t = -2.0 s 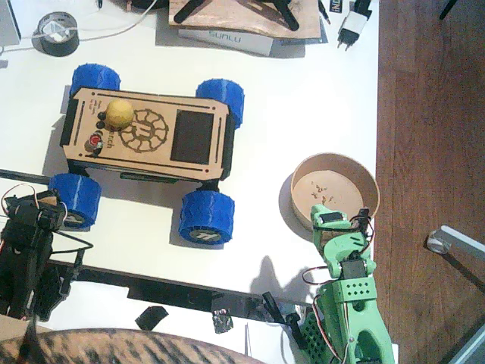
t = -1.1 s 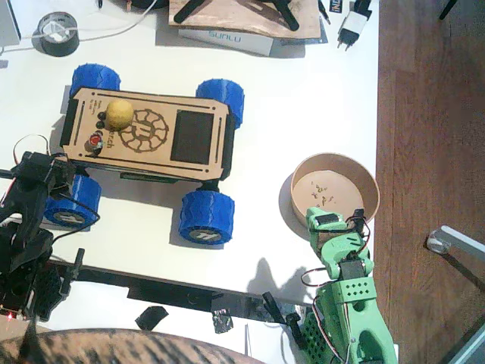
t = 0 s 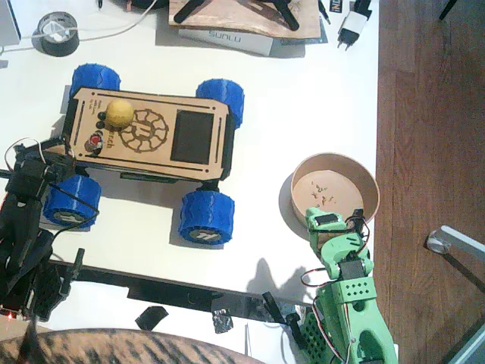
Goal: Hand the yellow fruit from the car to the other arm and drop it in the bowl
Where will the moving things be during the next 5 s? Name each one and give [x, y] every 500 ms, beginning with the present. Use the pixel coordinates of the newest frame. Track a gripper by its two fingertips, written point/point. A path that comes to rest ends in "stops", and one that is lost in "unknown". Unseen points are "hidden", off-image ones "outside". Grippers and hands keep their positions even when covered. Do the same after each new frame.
left gripper: [75, 162]/[66, 138] [83, 147]/[72, 117] [92, 134]/[80, 101] [102, 132]/[94, 100] [107, 131]/[100, 102] [117, 130]/[113, 101] [117, 129]/[112, 95] [118, 129]/[112, 93] [120, 130]/[113, 92] [125, 126]/[120, 88] [125, 126]/[124, 99]

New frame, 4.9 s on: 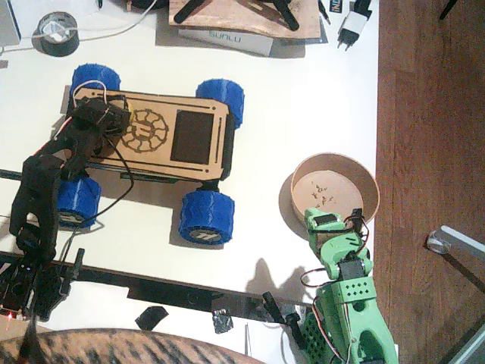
yellow fruit: [120, 114] [120, 114] [123, 116] [120, 117] [120, 129] [137, 170] [172, 234] [176, 243] stops
left gripper: [125, 126]/[124, 99] [125, 126]/[124, 99] [128, 128]/[128, 101] [125, 129]/[124, 101] [122, 143]/[120, 113] [139, 185]/[137, 155] [175, 249]/[176, 218] [178, 258]/[180, 226] stops
right gripper: [308, 210]/[310, 217] [308, 210]/[310, 217] [308, 210]/[310, 217] [308, 210]/[310, 217] [308, 210]/[310, 217] [305, 210]/[308, 217] [266, 224]/[275, 230] [244, 262]/[250, 264] [211, 289]/[227, 268] [197, 266]/[212, 248] [182, 253]/[198, 237]

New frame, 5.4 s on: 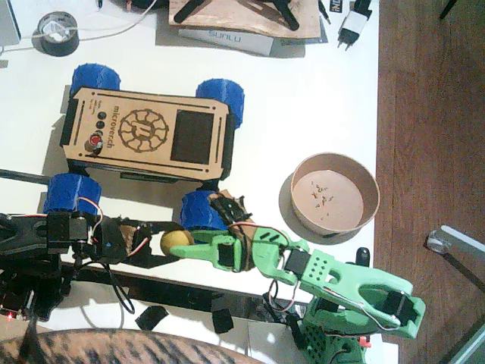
yellow fruit: [177, 243] [178, 244] [178, 244] [178, 244] [178, 244] [178, 245] [178, 245] [178, 247] [178, 248] [179, 248] [199, 229]
left gripper: [180, 259]/[182, 227] [180, 259]/[182, 227] [180, 259]/[183, 227] [180, 259]/[183, 227] [180, 259]/[183, 227] [180, 260]/[183, 228] [181, 260]/[184, 229] [181, 262]/[185, 231] [181, 263]/[185, 231] [181, 263]/[182, 212] [162, 247]/[156, 188]
right gripper: [171, 250]/[188, 235] [173, 249]/[190, 242] [174, 246]/[190, 244] [169, 244]/[185, 244] [166, 240]/[183, 243] [162, 238]/[179, 243] [158, 237]/[176, 244] [160, 239]/[175, 249] [163, 239]/[175, 250] [163, 238]/[175, 250] [186, 216]/[196, 232]

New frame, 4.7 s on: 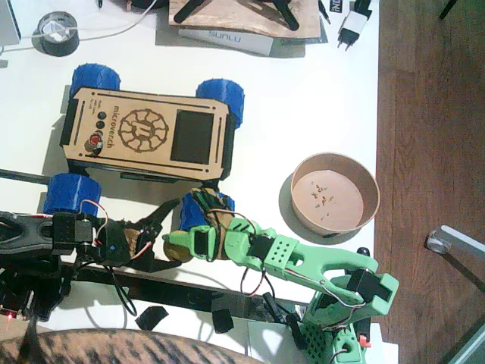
yellow fruit: [179, 248] [212, 216] [246, 184] [286, 176] [320, 171] [327, 177] [316, 181] [313, 198] [325, 222] [330, 225] [330, 225]
left gripper: [181, 263]/[180, 199] [150, 237]/[141, 180] [119, 211]/[102, 160] [97, 216]/[88, 189] [77, 220]/[74, 212] [65, 214]/[63, 208] [56, 210]/[53, 205] stops
right gripper: [163, 237]/[175, 249] [201, 202]/[210, 220] [239, 168]/[244, 190] [287, 163]/[286, 185] [327, 160]/[321, 182] [335, 166]/[328, 187] [339, 162]/[331, 189] [337, 166]/[331, 194] [330, 180]/[330, 202] [330, 182]/[329, 199] [331, 193]/[329, 205]

